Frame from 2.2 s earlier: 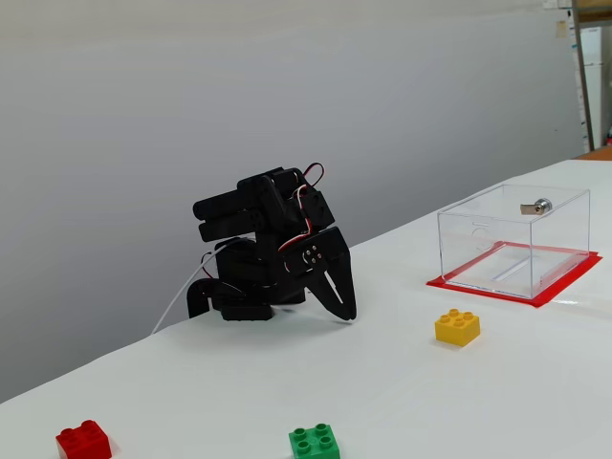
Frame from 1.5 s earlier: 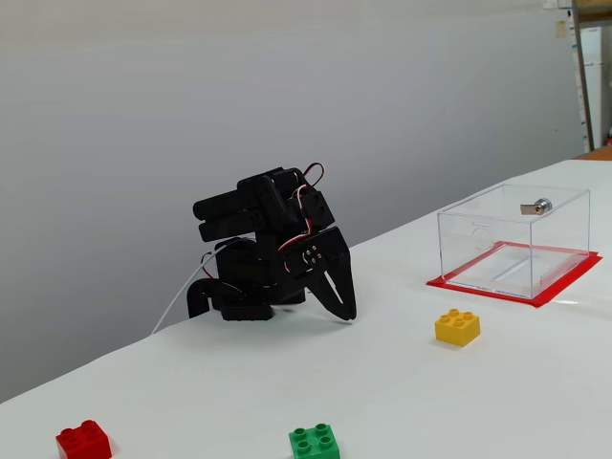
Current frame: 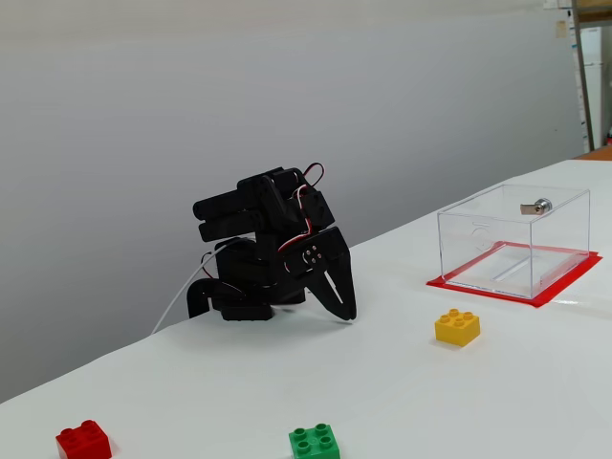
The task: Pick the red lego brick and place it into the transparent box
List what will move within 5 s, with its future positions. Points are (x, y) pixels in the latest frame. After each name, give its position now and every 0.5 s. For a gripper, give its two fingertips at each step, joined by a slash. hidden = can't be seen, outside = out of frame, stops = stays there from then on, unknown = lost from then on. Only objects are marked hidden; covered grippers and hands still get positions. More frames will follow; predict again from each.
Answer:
black gripper: (347, 319)/(354, 317) (345, 301)/(352, 299) (343, 282)/(351, 281) (332, 260)/(340, 259) (283, 254)/(291, 254) (210, 296)/(217, 297) (133, 340)/(141, 343) (110, 371)/(117, 374) (85, 395)/(97, 400) (58, 388)/(97, 402) (51, 399)/(97, 414)

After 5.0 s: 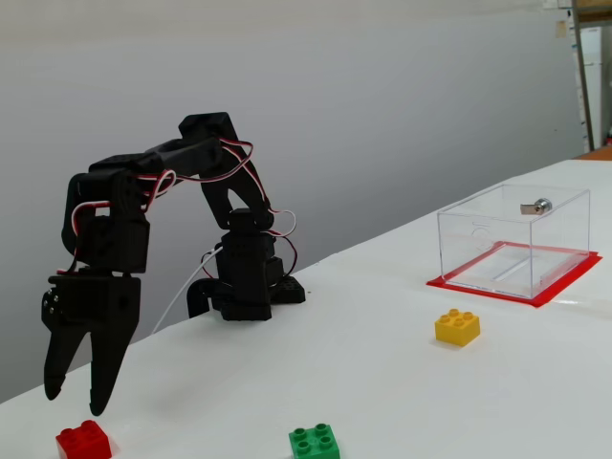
red lego brick: (83, 443) (83, 443) (83, 443) (83, 443) (84, 443) (86, 444) (99, 392) (167, 281) (270, 152) (400, 90) (464, 77)
black gripper: (51, 399)/(97, 414) (54, 415)/(100, 432) (58, 432)/(103, 451) (56, 435)/(100, 454) (64, 436)/(97, 456) (71, 438)/(98, 457) (81, 386)/(113, 403) (147, 278)/(187, 286) (245, 156)/(296, 151) (387, 94)/(408, 79) (468, 78)/(461, 74)

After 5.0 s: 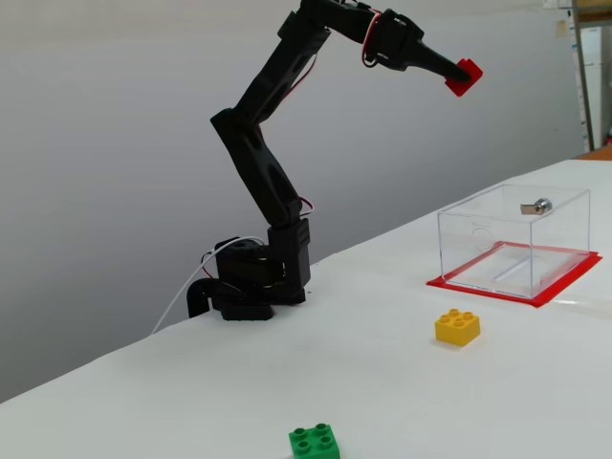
red lego brick: (464, 77) (474, 105) (485, 133) (495, 161) (506, 170) (527, 213) (545, 254) (537, 251) (531, 250) stops
black gripper: (468, 78)/(461, 74) (480, 107)/(471, 102) (493, 136)/(482, 130) (506, 164)/(492, 159) (519, 174)/(502, 170) (523, 176)/(503, 173) (524, 171)/(503, 167) (516, 139)/(505, 136) (500, 101)/(497, 99) (443, 54)/(443, 51) (384, 83)/(387, 80)

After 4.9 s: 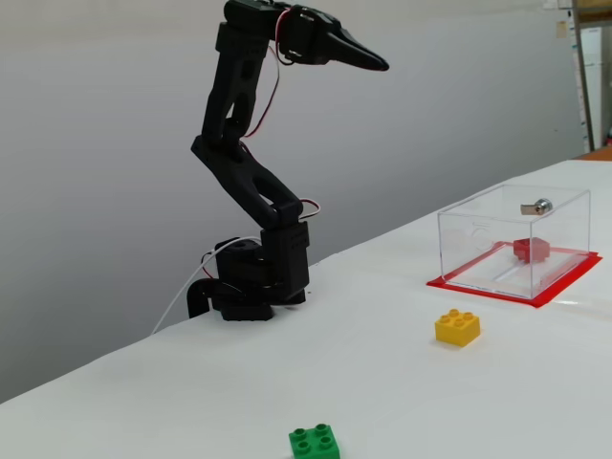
black gripper: (385, 69)/(388, 66) (380, 138)/(384, 135) (375, 207)/(380, 205) (370, 276)/(376, 274) (366, 295)/(372, 293) (361, 313)/(368, 311) (348, 319)/(355, 317) stops

